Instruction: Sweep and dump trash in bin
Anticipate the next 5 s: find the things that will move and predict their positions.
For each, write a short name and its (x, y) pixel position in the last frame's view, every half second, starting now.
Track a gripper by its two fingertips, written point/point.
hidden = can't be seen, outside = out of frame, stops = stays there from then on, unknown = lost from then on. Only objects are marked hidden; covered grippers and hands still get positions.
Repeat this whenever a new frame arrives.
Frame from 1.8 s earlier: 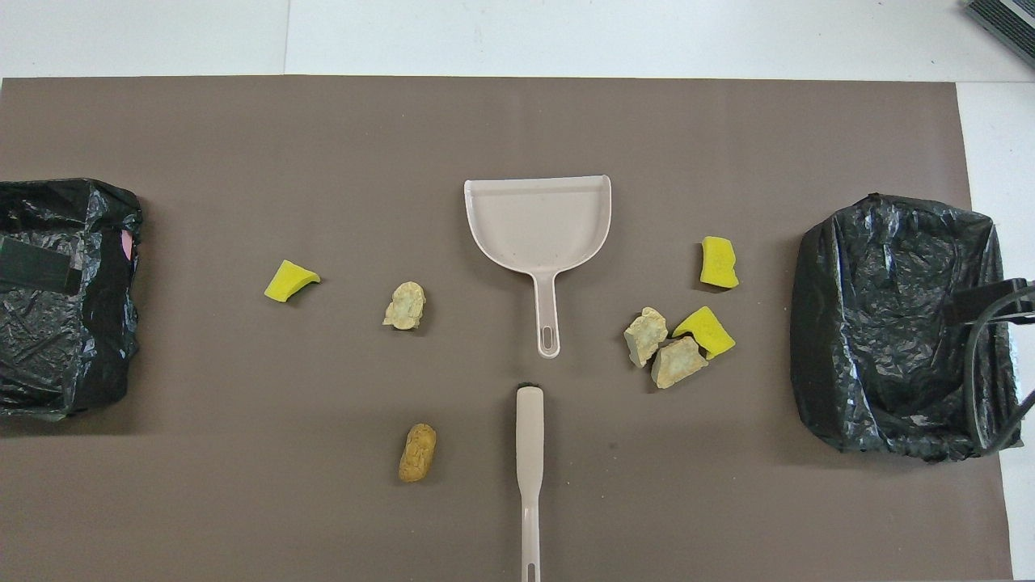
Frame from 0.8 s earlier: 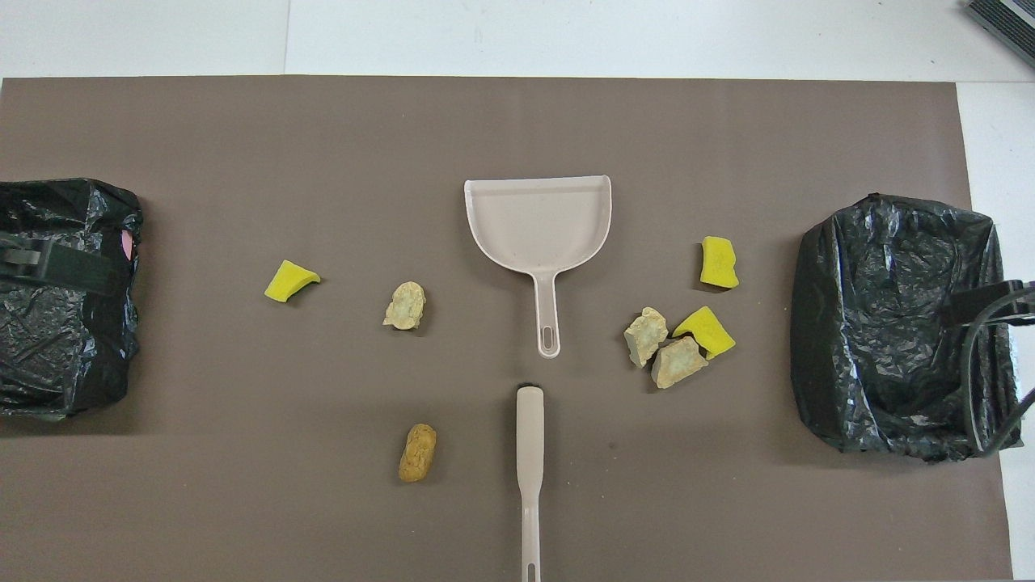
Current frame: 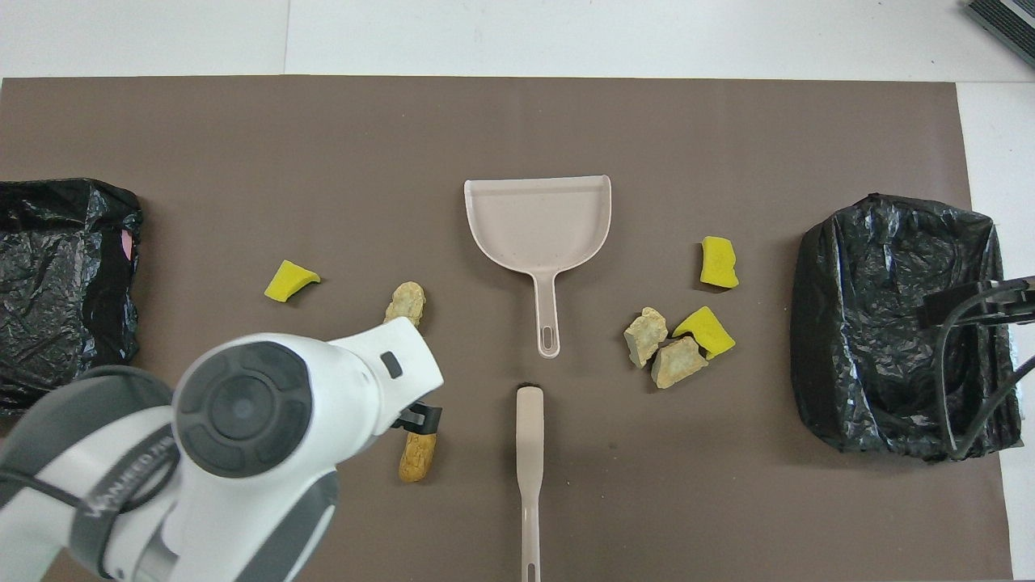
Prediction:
beige dustpan: (539, 243) (539, 243) (539, 243) (539, 243) (539, 243) (539, 242) (549, 237) (584, 222) (562, 275) (542, 311) (524, 325)
beige hand brush: (530, 483) (530, 483) (530, 483) (525, 486) (494, 493) (450, 501) (391, 493) (349, 416) (321, 381) (258, 364) (204, 338)
brown nugget: (417, 453) (417, 453) (417, 453) (417, 453) (417, 453) (416, 452) (406, 439) (367, 377) hidden (332, 335) (332, 335)
robot's left gripper: (413, 407)/(339, 388) (530, 504)/(465, 487) (556, 533)/(502, 519) (542, 517)/(510, 511) (506, 518)/(489, 515) (446, 536)/(430, 528) (375, 532)/(363, 520) (350, 446)/(337, 436) (317, 401)/(304, 391) (257, 387)/(240, 383) (191, 358)/(173, 357)
robot's right gripper: (1013, 308)/(923, 314) (864, 236)/(785, 241) (665, 250)/(599, 249) (588, 288)/(525, 287) (583, 323)/(524, 321) (570, 327)/(534, 327) (565, 319)/(543, 320) (664, 310)/(643, 321) (669, 318)/(658, 337) (661, 320)/(656, 342) (632, 329)/(629, 350)

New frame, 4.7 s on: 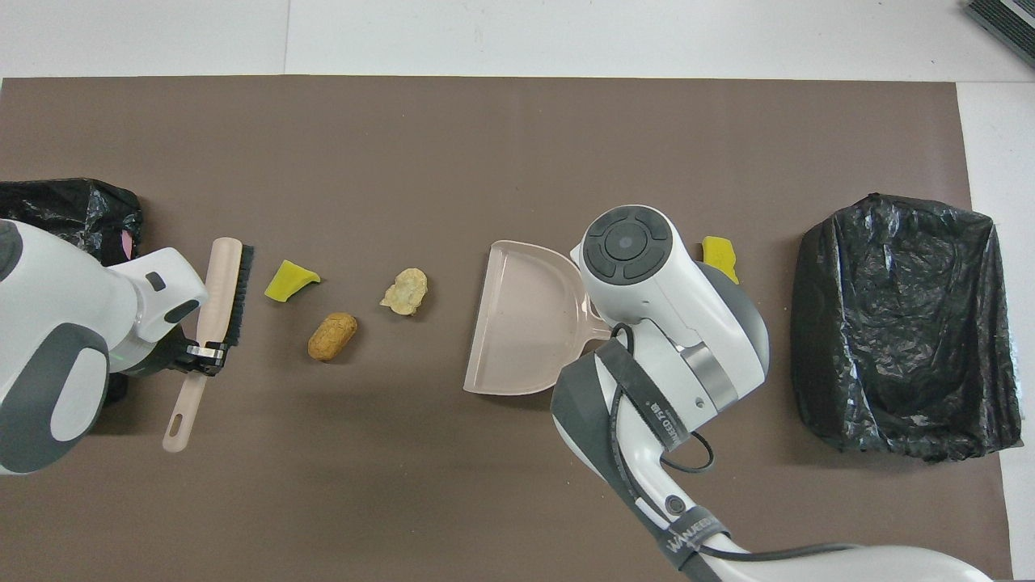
beige dustpan: (537, 322) (513, 328) (497, 323) (496, 323) (496, 323) (496, 323) (507, 314) (572, 269) (734, 249) (939, 304) (1025, 340)
beige hand brush: (209, 344) (201, 333) (292, 343) (382, 371) (424, 390) (419, 424) (416, 479) (454, 521) (476, 536) stops
yellow sponge piece: (291, 281) (291, 281) (325, 273) (421, 296) (473, 306) (490, 310) (494, 298) (557, 252) (709, 226) (908, 278) (994, 317)
pale dumpling: (404, 291) (404, 291) (404, 291) (449, 299) (496, 311) (514, 314) (519, 304) (585, 260) (742, 239) (946, 292) (1028, 325)
brown nugget: (332, 335) (332, 335) (333, 335) (413, 357) (462, 365) (482, 369) (489, 358) (548, 315) (699, 299) (911, 356) (1007, 394)
robot's left gripper: (215, 367)/(196, 365) (211, 353)/(193, 354) (301, 361)/(285, 363) (388, 389)/(372, 388) (455, 410)/(439, 406) (415, 447)/(396, 444) (421, 500)/(402, 500) (471, 560)/(453, 561) (490, 572)/(473, 573) stops
robot's right gripper: (650, 322)/(646, 343) (620, 332)/(616, 353) (603, 337)/(598, 357) (604, 337)/(599, 357) (605, 337)/(600, 357) (605, 337)/(600, 357) (609, 334)/(604, 354) (684, 296)/(676, 317) (850, 281)/(840, 304) outside outside

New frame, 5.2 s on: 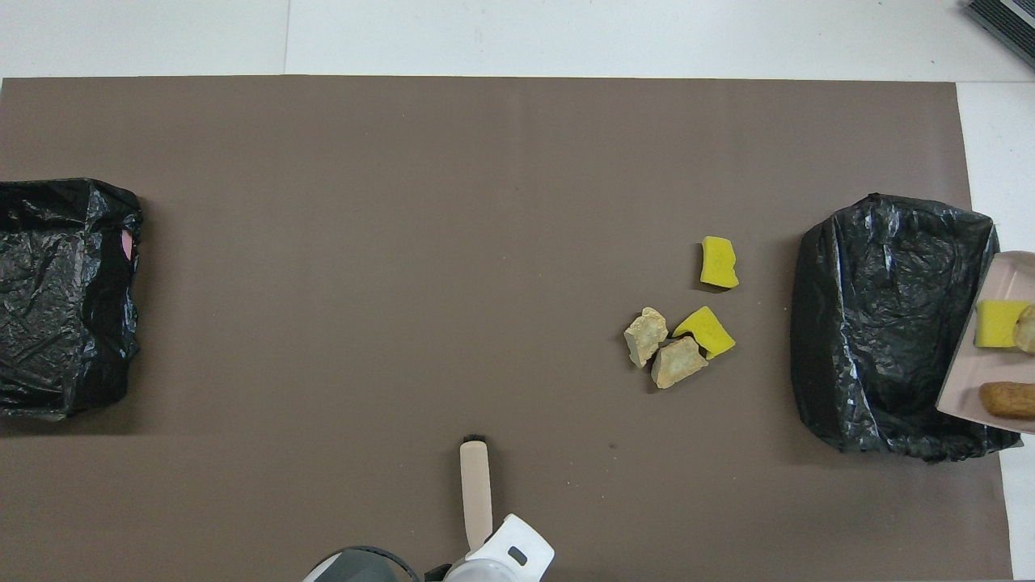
beige dustpan: (1033, 344) (1033, 343) (1033, 333) (1033, 317) (1033, 307) (998, 280) (781, 252) (540, 240) (477, 251) (469, 257) (471, 260)
yellow sponge piece: (1003, 323) (927, 325) (946, 327) stops
pale dumpling: (1033, 328) (951, 315) (972, 322) (974, 322) (975, 323) hidden hidden (975, 323) stops
brown nugget: (1019, 399) (1009, 401) (1012, 390) (987, 367) (937, 392) (927, 415) stops
robot's left gripper: (497, 564)/(472, 566) (496, 488)/(430, 489) (368, 377)/(285, 370) (215, 333)/(116, 320) (186, 315)/(86, 303) (145, 288)/(46, 276) (135, 278)/(35, 267) (132, 282)/(32, 271) (139, 286)/(38, 273) (138, 285)/(37, 273) (158, 260)/(60, 246)
robot's right gripper: outside outside outside outside outside outside (731, 342)/(704, 347) (540, 324)/(517, 323) (482, 348)/(460, 347) (488, 341)/(452, 340) (524, 426)/(450, 430)

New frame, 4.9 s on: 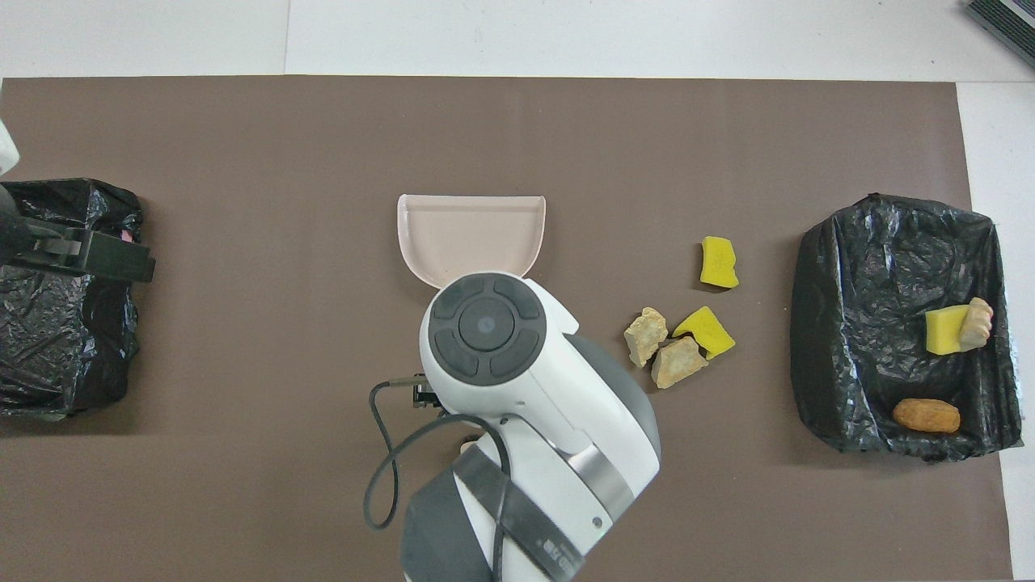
beige dustpan: (471, 260) (471, 260) (471, 260) (471, 260) (471, 260) (471, 260) (475, 257) (474, 260) (482, 285) (494, 318) (497, 351)
beige hand brush: (479, 537) (479, 537) (479, 537) (479, 537) (480, 538) (526, 528) (600, 504) (738, 431) (775, 400) (700, 410) (617, 419)
yellow sponge piece: (705, 331) (705, 331) (705, 331) (705, 331) (705, 331) (705, 331) (705, 331) (705, 331) (700, 332) (652, 339) (572, 343)
pale dumpling: (645, 336) (645, 336) (645, 336) (645, 336) (645, 336) (645, 336) (645, 336) (645, 336) (642, 336) (607, 337) (544, 329)
pale dumpling: (678, 362) (678, 362) (678, 362) (678, 362) (678, 362) (678, 362) (678, 362) (678, 362) (674, 364) (639, 378) (580, 399)
robot's left gripper: (143, 270)/(43, 257) (293, 261)/(211, 239) (411, 291)/(339, 272) (481, 307)/(419, 297) (488, 315)/(428, 305) (493, 319)/(443, 311) (471, 313)/(450, 309) (439, 313)/(421, 301) (426, 324)/(416, 304) (435, 347)/(429, 325) (424, 375)/(421, 354)
robot's right gripper: (523, 391)/(450, 393) (528, 525)/(457, 533) (524, 580)/outside outside outside outside (660, 547)/(640, 547) (792, 461)/(772, 464) (803, 443)/(784, 447) (724, 460)/(707, 464) (612, 472)/(596, 473)

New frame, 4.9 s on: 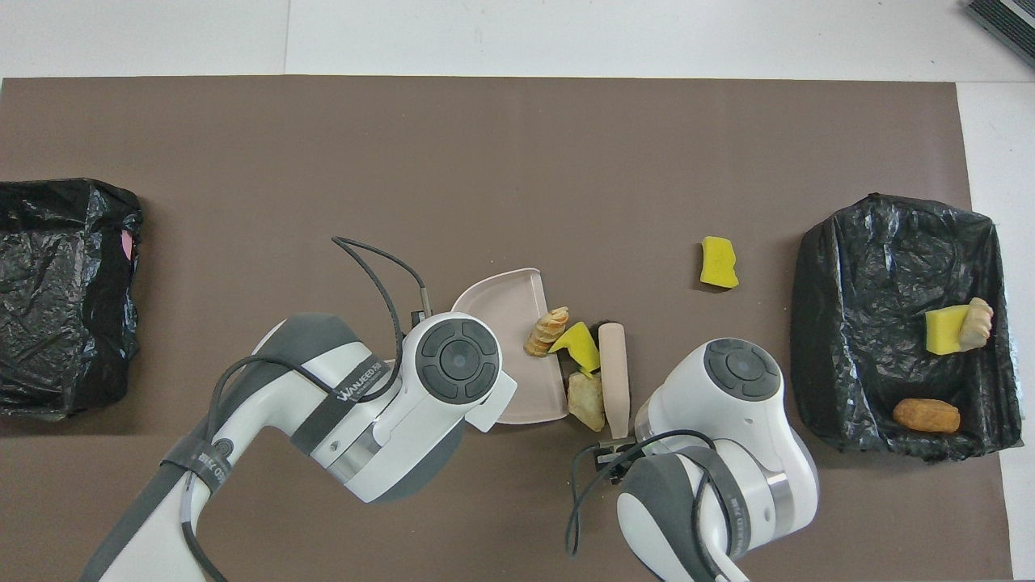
beige dustpan: (498, 351) (486, 351) (480, 348) (480, 348) (480, 347) (478, 346) (469, 343) (439, 324) (422, 313) (408, 303) (418, 315)
beige hand brush: (619, 420) (597, 405) (701, 351) (765, 294) (757, 292) (604, 367) (549, 393) (595, 381) (646, 372) (641, 410) (617, 410)
yellow sponge piece: (577, 344) (530, 334) (511, 328) (511, 328) (511, 328) (507, 325) (476, 314) (439, 295) (424, 286) (414, 275) (427, 290)
yellow sponge piece: (718, 262) (718, 262) (718, 262) (718, 262) (699, 271) (561, 337) (504, 345) (491, 324) (489, 313) (482, 301) (488, 315)
pale dumpling: (547, 331) (519, 306) (508, 296) (508, 296) (508, 296) (506, 294) (493, 292) (462, 272) (445, 261) (435, 250) (446, 264)
pale dumpling: (585, 399) (537, 392) (518, 386) (517, 386) (517, 386) (515, 385) (491, 386) (455, 368) (437, 357) (424, 345) (430, 357)
robot's left gripper: (426, 375)/(422, 353) (417, 372)/(415, 350) (409, 368)/(406, 347) (409, 367)/(406, 346) (409, 367)/(406, 346) (407, 366)/(404, 345) (398, 365)/(394, 344) (368, 348)/(363, 328) (351, 337)/(347, 316) (335, 323)/(332, 301) (352, 339)/(351, 318)
robot's right gripper: (623, 472)/(607, 473) (589, 467)/(572, 469) (740, 403)/(721, 409) (806, 326)/(789, 333) (754, 358)/(739, 364) (608, 423)/(593, 428) (556, 453)/(540, 457) (634, 438)/(616, 441) (677, 432)/(658, 435) (655, 488)/(636, 490) (617, 473)/(599, 475)

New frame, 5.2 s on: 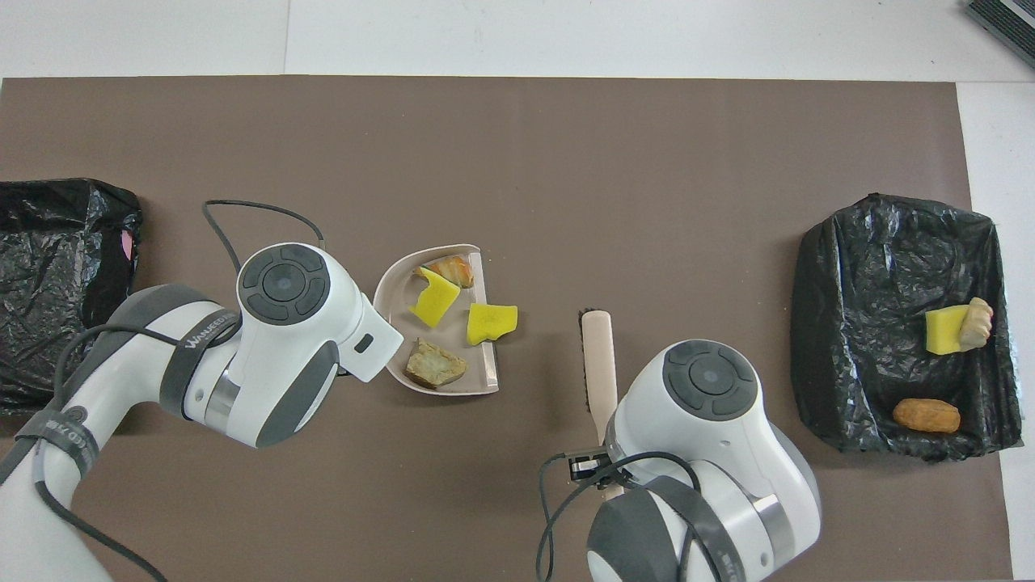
beige dustpan: (424, 322) (451, 337) (454, 339) (296, 315) (124, 289) (53, 288) hidden hidden hidden (61, 218) (259, 192)
beige hand brush: (605, 409) (517, 396) (500, 401) (503, 436) (507, 472) (514, 476) (532, 488) stops
yellow sponge piece: (433, 297) (449, 307) (440, 315) (290, 293) (126, 270) (58, 268) (0, 291) (13, 289) (20, 289) (13, 291) hidden
yellow sponge piece: (492, 322) (476, 344) (469, 349) (339, 332) (197, 315) (114, 313) (13, 325) (5, 329) (8, 334) stops
pale dumpling: (451, 272) (477, 290) (471, 299) (321, 271) (157, 242) (73, 241) (0, 259) (24, 253) hidden hidden hidden
pale dumpling: (433, 364) (455, 381) (454, 383) (304, 364) (140, 344) (81, 343) hidden (0, 352) (2, 357) (5, 367) (5, 367)
robot's left gripper: (355, 343)/(353, 321) (382, 351)/(382, 329) (365, 342)/(363, 321) (232, 309)/(232, 285) outside outside outside outside outside outside (198, 241)/(180, 223)
robot's right gripper: (602, 453)/(585, 454) (520, 445)/(504, 446) (526, 464)/(508, 464) (552, 486)/(534, 488) (525, 537)/(507, 537) (548, 552)/(530, 552) (550, 554)/(532, 554) (546, 551)/(528, 551) (556, 545)/(508, 548) (575, 473)/(511, 475) (657, 356)/(590, 353)

